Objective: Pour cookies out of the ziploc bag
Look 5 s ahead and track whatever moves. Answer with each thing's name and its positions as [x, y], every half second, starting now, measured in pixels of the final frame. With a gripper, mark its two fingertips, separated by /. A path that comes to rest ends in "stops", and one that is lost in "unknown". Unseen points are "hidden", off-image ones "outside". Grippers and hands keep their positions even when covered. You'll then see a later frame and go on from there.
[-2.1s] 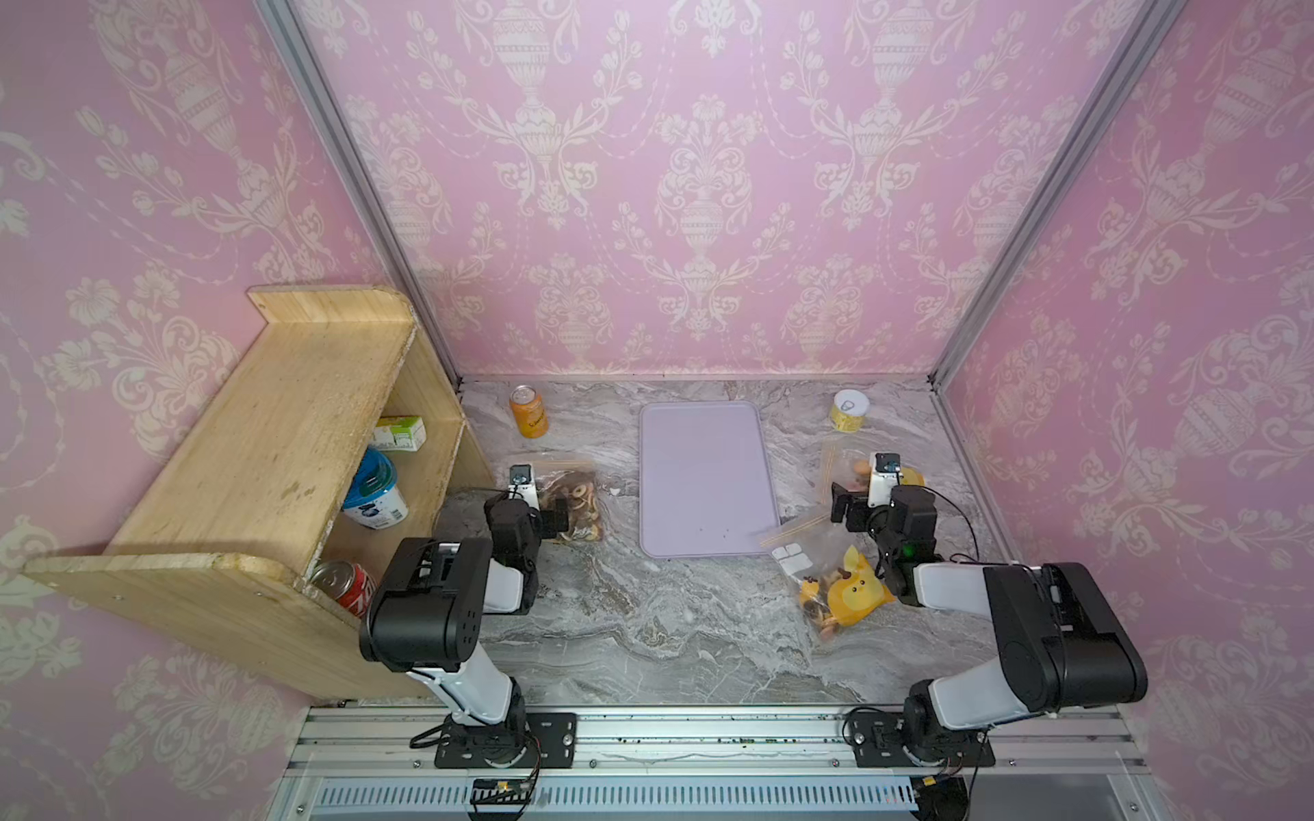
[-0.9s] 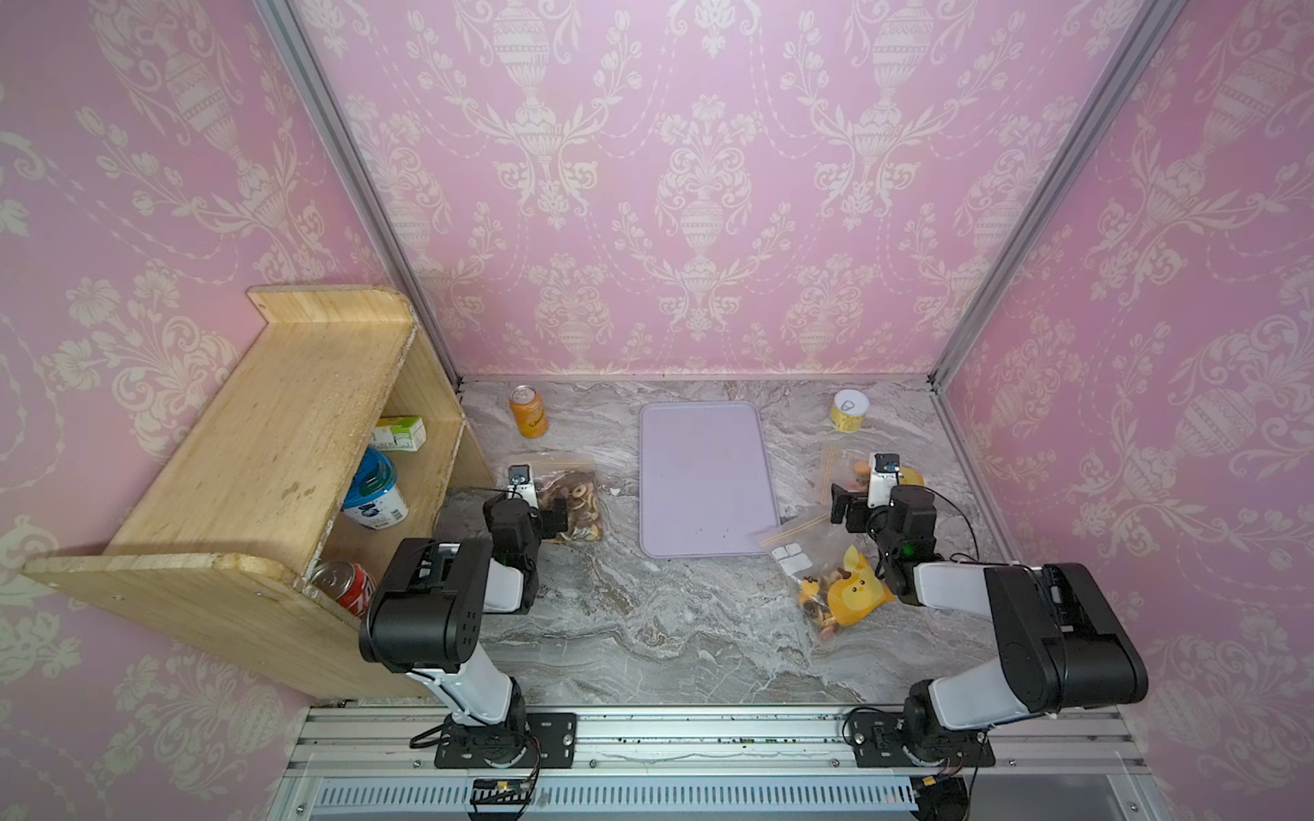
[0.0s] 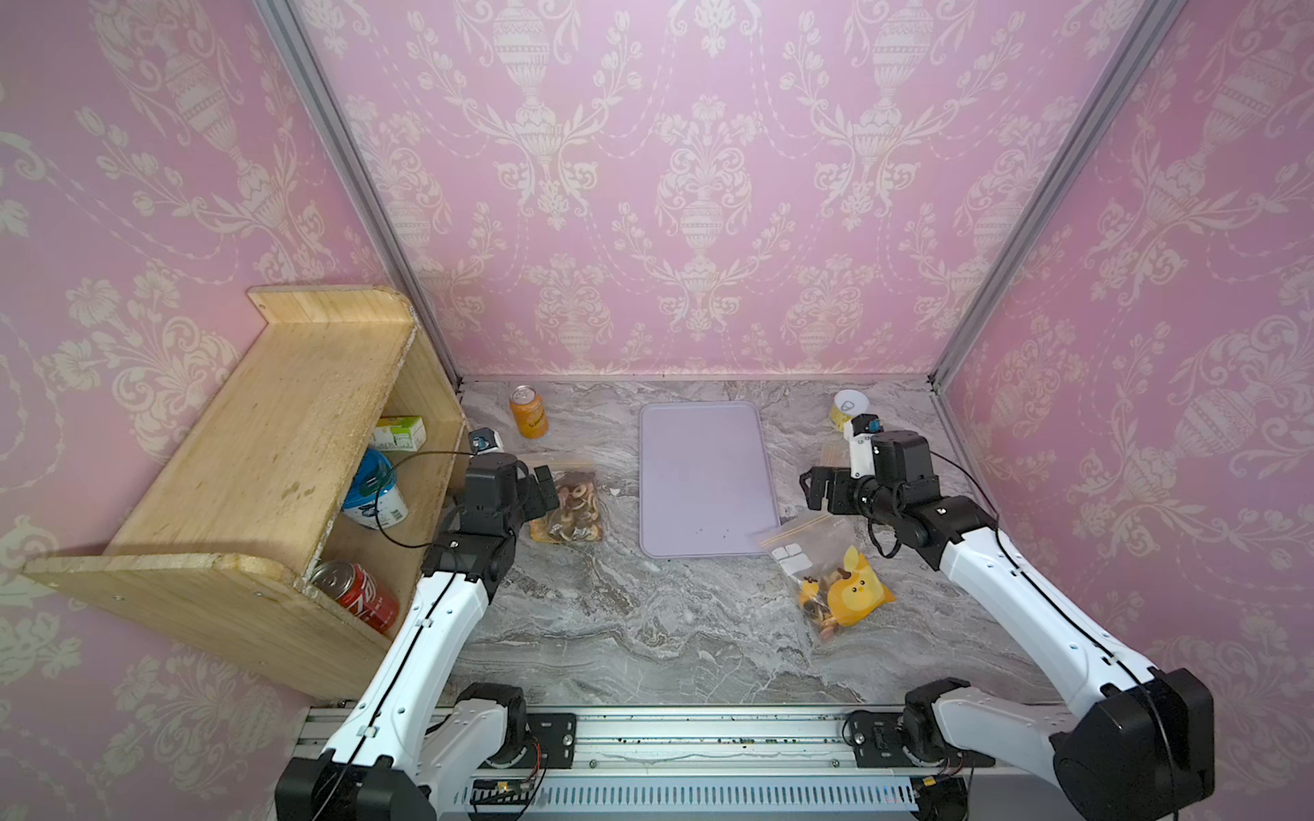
clear ziploc bag of cookies: [565, 505] [565, 505] [565, 505] [565, 505] [568, 503] [581, 515] [596, 531] [606, 540] stops
robot's left gripper: [488, 490]/[543, 474] [500, 494]/[549, 476] [504, 493]/[543, 475] [532, 472]/[545, 466] [544, 462]/[545, 461] [567, 438]/[568, 437] [603, 511]/[604, 511] [584, 552]/[628, 547] [587, 530]/[638, 525] [547, 561]/[601, 547] [525, 566]/[580, 548]
robot's right gripper: [801, 479]/[851, 479] [809, 493]/[859, 493] [815, 497]/[865, 496] [815, 501]/[865, 500] [815, 500]/[865, 501] [812, 499]/[861, 502] [808, 500]/[856, 504] [789, 515]/[834, 515] [721, 571]/[756, 556] [619, 561]/[648, 537] [598, 543]/[601, 540]

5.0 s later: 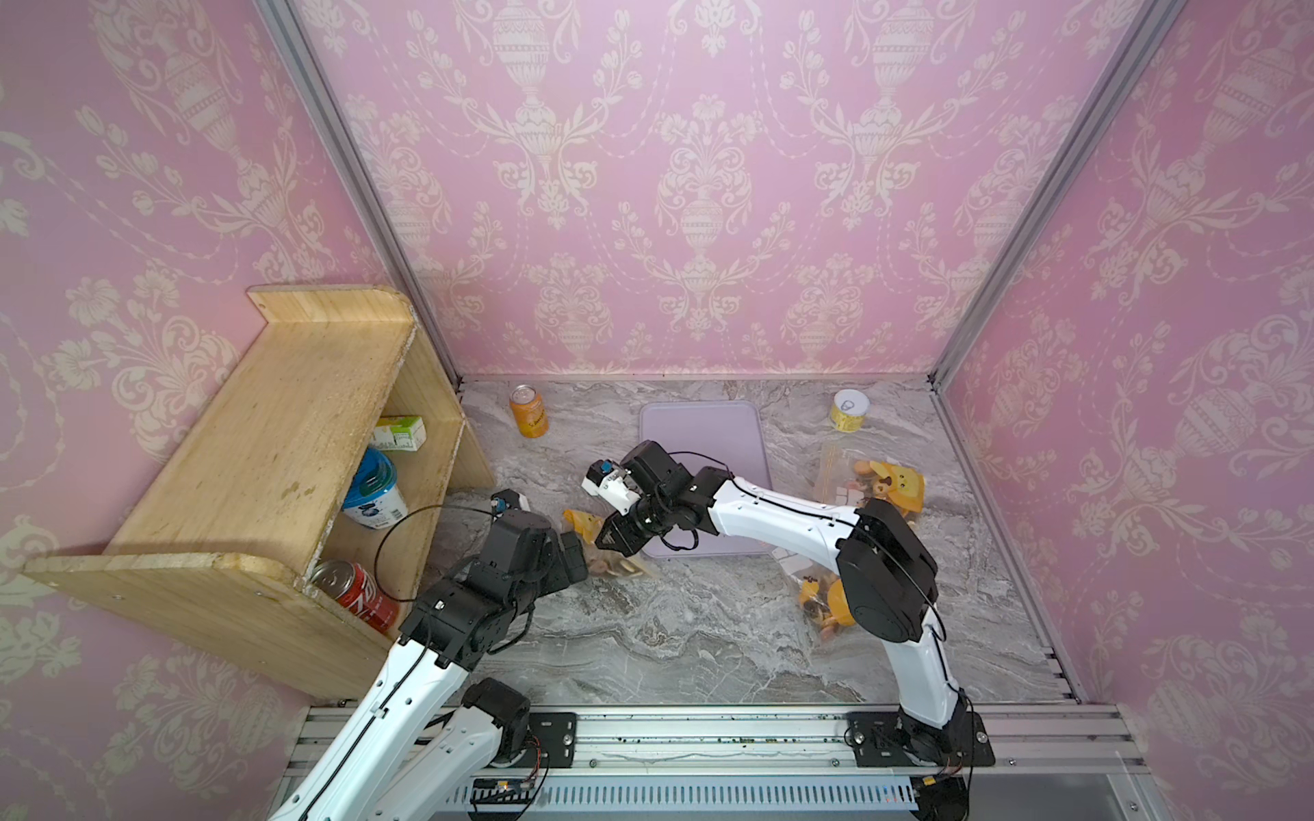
clear ziploc bag of cookies: [606, 540] [623, 527] [631, 527] stops
robot's left gripper: [525, 566]/[580, 548] [557, 544]/[610, 532] [611, 523]/[663, 519] [662, 522]/[693, 526] [660, 519]/[685, 523] [659, 520]/[680, 524] [659, 521]/[675, 525] [663, 521]/[668, 523] [658, 524]/[661, 525] [654, 525]/[675, 530] [662, 524]/[673, 527]
robot's right gripper: [598, 544]/[601, 540] [640, 506]/[640, 506] [675, 491]/[711, 493] [748, 507]/[789, 515] [771, 516]/[812, 526] [771, 519]/[813, 529] [771, 524]/[813, 534] [768, 525]/[802, 534] [723, 541]/[744, 544] [713, 525]/[735, 528] [721, 518]/[743, 523]

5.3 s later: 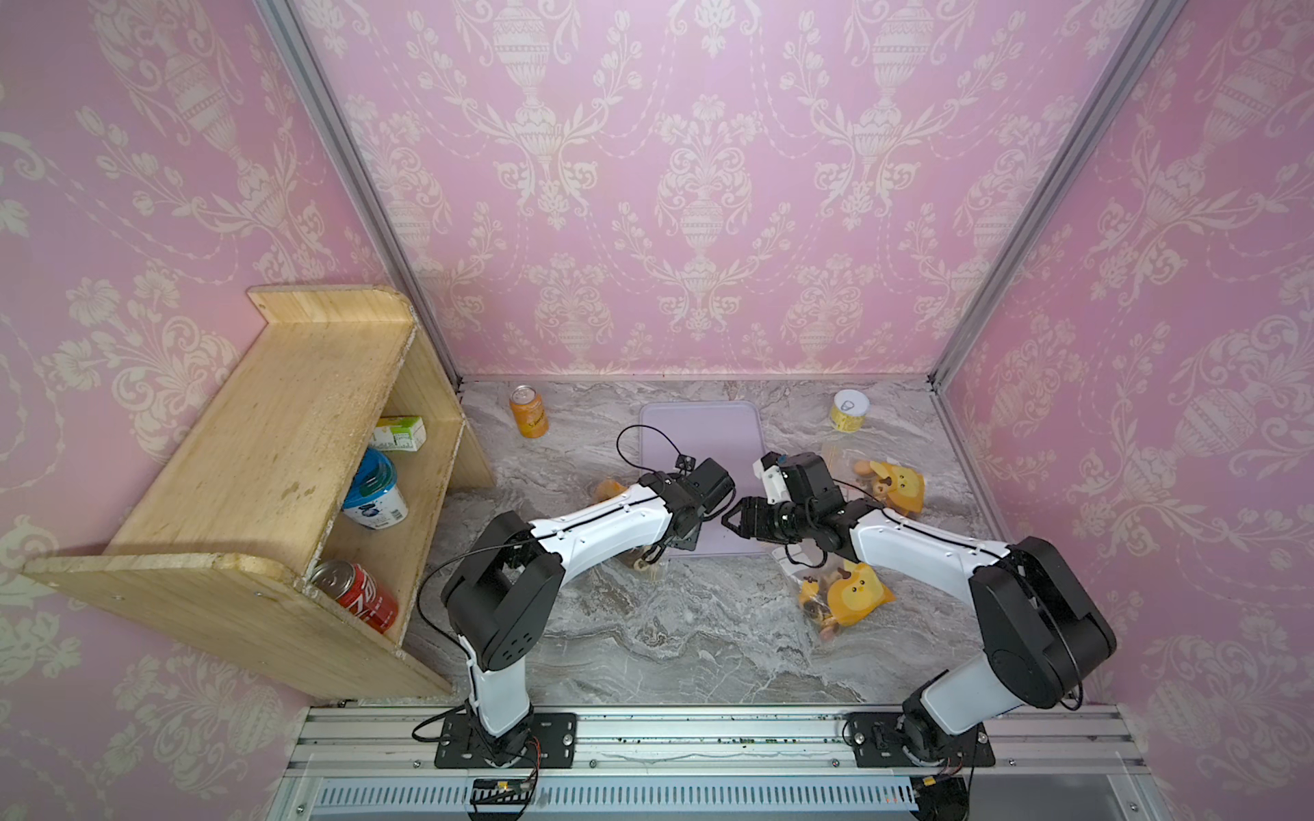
robot's right gripper: [723, 520]/[745, 524] [726, 522]/[748, 527] [719, 524]/[737, 528] [676, 537]/[690, 538] [655, 533]/[668, 535] [652, 530]/[658, 531] stops

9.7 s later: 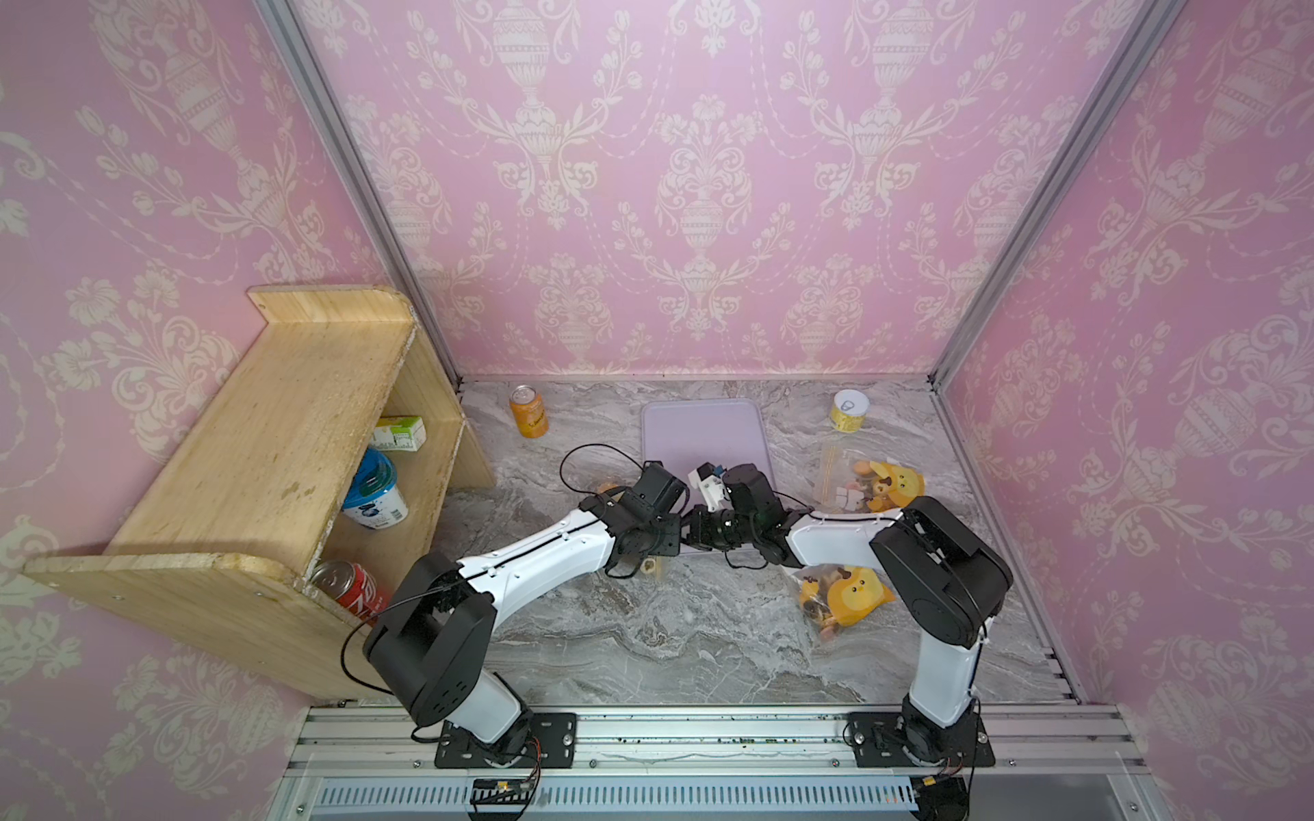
robot's left gripper: [652, 536]/[675, 537] [655, 541]/[669, 542] [662, 543]/[663, 543] [659, 543]/[659, 543] [655, 539]/[656, 539] [648, 532]/[649, 532] [646, 532]/[646, 532] [631, 518]/[632, 518] [608, 517]/[609, 517] [625, 497]/[626, 497] [635, 494]/[636, 494]
robot's right gripper: [665, 532]/[665, 532] [668, 534]/[668, 534] [667, 532]/[667, 532] [669, 533]/[670, 534] [666, 529]/[667, 529] [674, 530]/[674, 530] [661, 526]/[677, 530] [664, 524]/[684, 528] [663, 521]/[691, 526] [668, 525]/[702, 514] [652, 523]/[679, 501]

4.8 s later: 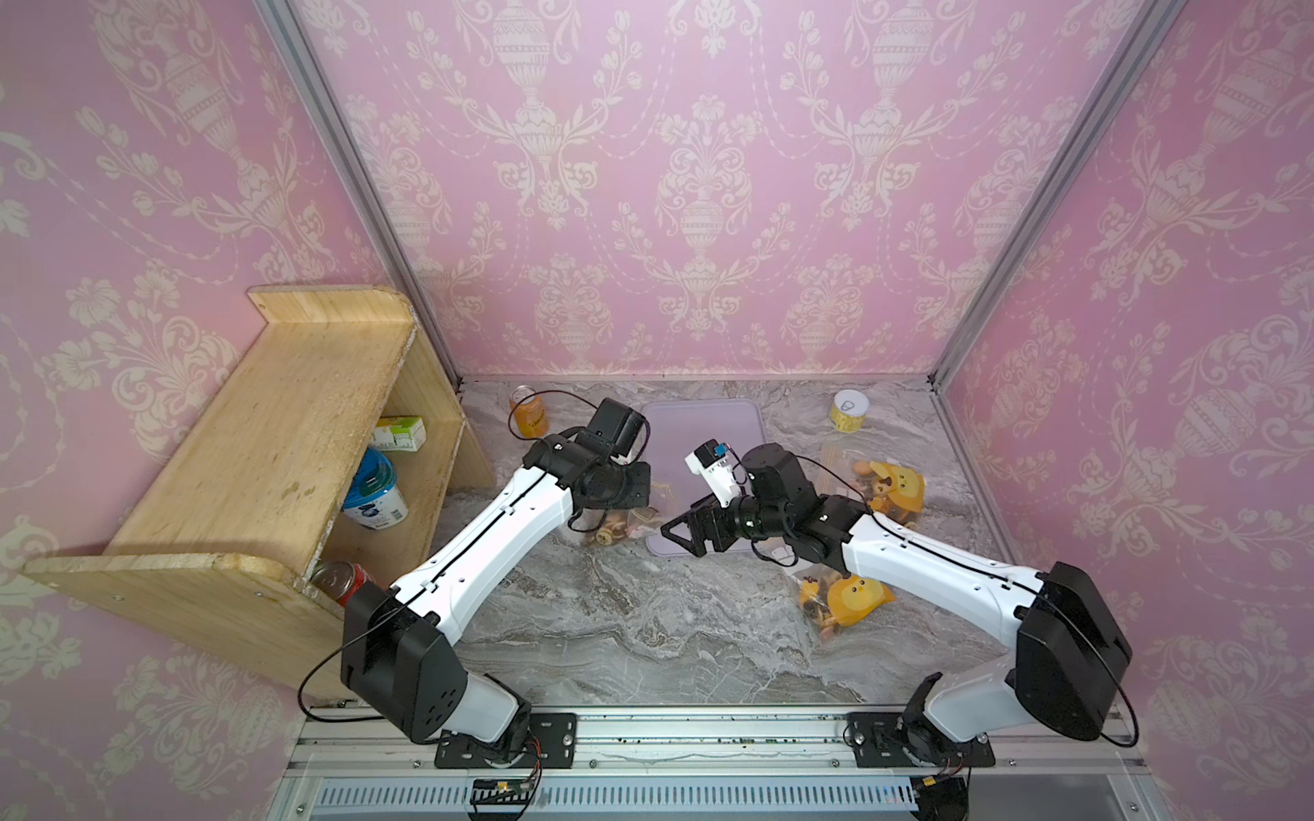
clear ziploc bag of cookies: [618, 521] [618, 521] [616, 521] [614, 521] [614, 530] [625, 537] [635, 540] [642, 541] [652, 543] stops
robot's left gripper: [633, 493]/[634, 493] [634, 501]/[635, 501] [633, 499]/[633, 499] [609, 498]/[647, 495] [530, 525]/[580, 501] [547, 530]/[593, 506] [557, 549]/[599, 523] [585, 537]/[620, 506] [614, 525]/[648, 495] [586, 540]/[625, 513] [593, 538]/[607, 530]
robot's right gripper: [662, 531]/[690, 510] [642, 522]/[665, 501] [635, 533]/[650, 520] [635, 524]/[636, 523] [601, 507]/[601, 507] [662, 520]/[663, 520] [670, 509]/[670, 510] [678, 518]/[678, 518] [692, 525]/[693, 525] stops

